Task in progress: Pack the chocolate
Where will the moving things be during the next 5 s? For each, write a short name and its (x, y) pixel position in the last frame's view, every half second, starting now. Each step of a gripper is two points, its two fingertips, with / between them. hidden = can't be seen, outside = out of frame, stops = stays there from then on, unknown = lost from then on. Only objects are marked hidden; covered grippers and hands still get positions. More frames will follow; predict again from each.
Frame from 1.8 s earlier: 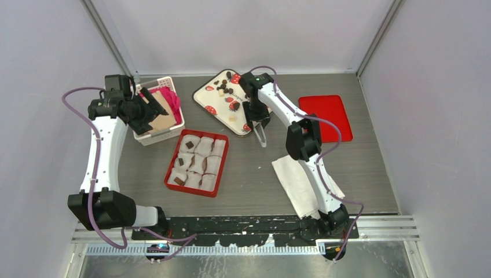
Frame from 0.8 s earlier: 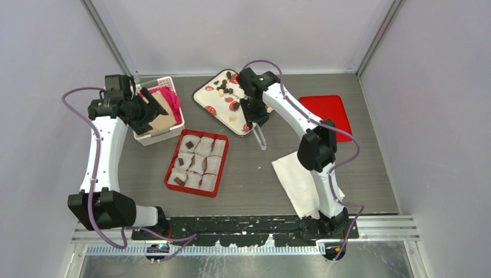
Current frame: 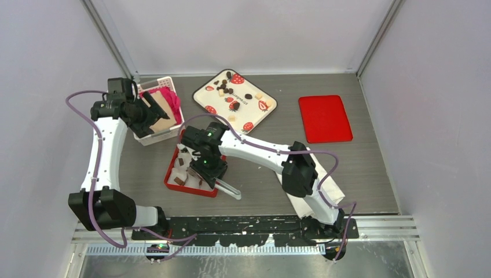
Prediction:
metal tongs: (216, 183) (216, 193) (216, 191) (221, 182) (238, 138) (249, 132) (246, 136) (242, 137) (240, 137) (237, 143) (227, 161)
dark square chocolate: (191, 170) (193, 183) stops
robot's right gripper: (213, 186)/(218, 180) (211, 194)/(217, 188) (211, 195)/(217, 188) (212, 189)/(216, 184) (240, 128)/(245, 126) (245, 133)/(253, 131) (243, 139)/(251, 137) (236, 137)/(245, 134) (236, 136)/(242, 134) (236, 131)/(243, 130) (214, 170)/(220, 166)

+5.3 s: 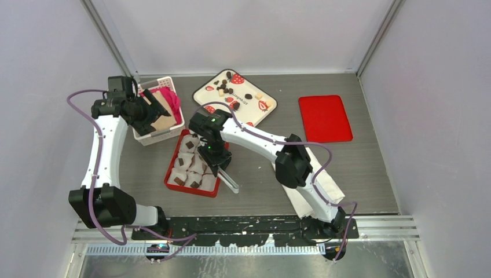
metal tongs: (219, 174) (219, 178) (218, 180) (217, 180) (217, 177) (223, 157) (250, 125) (247, 131) (244, 129) (242, 127) (241, 124)
robot's right gripper: (216, 176)/(222, 172) (214, 181)/(220, 177) (212, 181)/(218, 177) (212, 181)/(218, 177) (212, 181)/(218, 176) (217, 156)/(223, 153) (247, 122)/(254, 120) (242, 131)/(251, 129) (240, 131)/(249, 129) (236, 127)/(247, 125) (236, 122)/(244, 121)

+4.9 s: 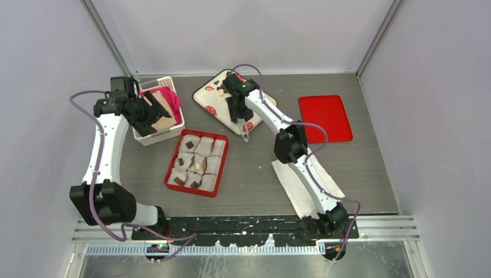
metal tongs: (241, 124) (243, 123) (245, 122) (232, 143) (222, 160) (221, 159) (221, 159) (220, 158) (224, 152) (230, 140) (267, 120)
robot's right gripper: (236, 123)/(245, 121) (237, 124)/(245, 122) (240, 116)/(249, 115) (216, 157)/(223, 152) (217, 160)/(225, 156) (216, 160)/(224, 156) (215, 160)/(223, 155) (214, 159)/(223, 154) (213, 151)/(220, 147) (225, 138)/(232, 135) (268, 120)/(274, 120)

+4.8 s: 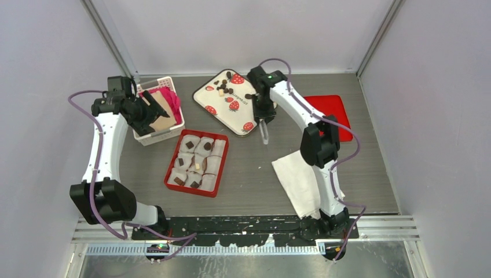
metal tongs: (261, 123) (271, 117) (269, 117) (269, 118) (265, 119) (259, 120) (244, 142) (235, 159) (235, 164) stops
robot's right gripper: (258, 125)/(264, 124) (268, 116)/(276, 116) (266, 116)/(276, 116) (266, 119)/(275, 118) (265, 119)/(273, 118) (255, 120)/(263, 120) (228, 154)/(236, 151) (230, 159)/(238, 156) (229, 163)/(236, 159) stops

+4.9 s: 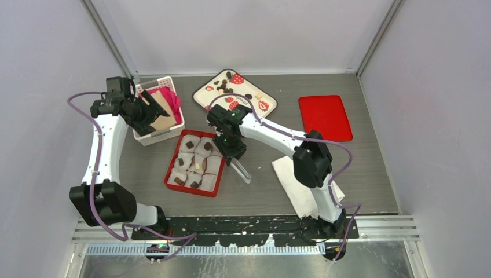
metal tongs: (234, 164) (234, 165) (234, 164) (239, 150) (254, 125) (264, 116) (261, 115) (259, 112) (259, 114) stops
robot's right gripper: (229, 163)/(236, 159) (229, 163)/(237, 159) (229, 163)/(238, 159) (226, 149)/(233, 145) (256, 120)/(263, 119) (262, 116)/(267, 115) (258, 113)/(265, 113) (256, 108)/(265, 109) (256, 110)/(264, 111) (255, 112)/(262, 112) (257, 115)/(263, 115)

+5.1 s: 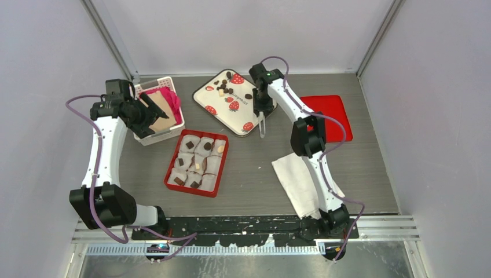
metal tongs: (260, 119) (260, 123) (260, 117) (261, 117) (260, 115) (259, 118) (260, 119) (263, 119) (258, 127) (236, 164) (232, 178)
robot's right gripper: (258, 116)/(264, 116) (258, 120)/(264, 120) (259, 115)/(264, 114) (258, 113)/(267, 112) (257, 113)/(266, 112) (255, 116)/(264, 115) (257, 117)/(265, 116) (259, 118)/(267, 116) (255, 125)/(263, 124) (230, 165)/(238, 160) (231, 182)/(237, 176)

